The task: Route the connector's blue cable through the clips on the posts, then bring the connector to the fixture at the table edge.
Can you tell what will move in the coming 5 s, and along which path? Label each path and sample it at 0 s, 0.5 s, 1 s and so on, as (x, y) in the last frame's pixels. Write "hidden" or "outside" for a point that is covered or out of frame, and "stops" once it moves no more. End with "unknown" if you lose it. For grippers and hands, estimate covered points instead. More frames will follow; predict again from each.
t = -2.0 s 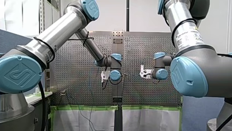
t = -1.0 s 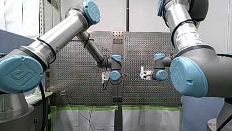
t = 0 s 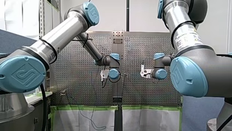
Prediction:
robot's left gripper: (116, 74) (117, 77) (117, 76) (117, 75) (117, 76) (117, 76) (116, 76) (117, 77) (119, 78) (119, 74) (122, 75)
robot's right gripper: (148, 73) (148, 72) (147, 75) (147, 75) (147, 74) (146, 76) stops

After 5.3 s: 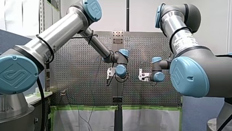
robot's left gripper: (124, 75) (125, 77) (126, 77) (126, 76) (126, 71) (124, 66) (122, 62) (119, 59) (114, 59) (110, 64) (105, 71)

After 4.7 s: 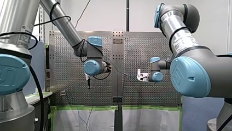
thin blue cable: (93, 91) (94, 91) (95, 89) (97, 88) (98, 84) (99, 82) (101, 81) (102, 79) stops
robot's left gripper: (108, 67) (105, 72) (104, 72) (104, 72) (103, 72) (102, 73) (102, 73) (101, 73) (100, 73) stops
robot's right gripper: (143, 78) (146, 77) (147, 69) (154, 63) (164, 54) (167, 56) (172, 60) (177, 55) (176, 53) (173, 57) (176, 55)

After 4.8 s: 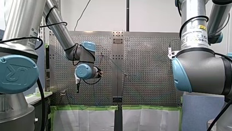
robot's right gripper: (176, 56) (174, 55) (174, 55) (172, 56) stops

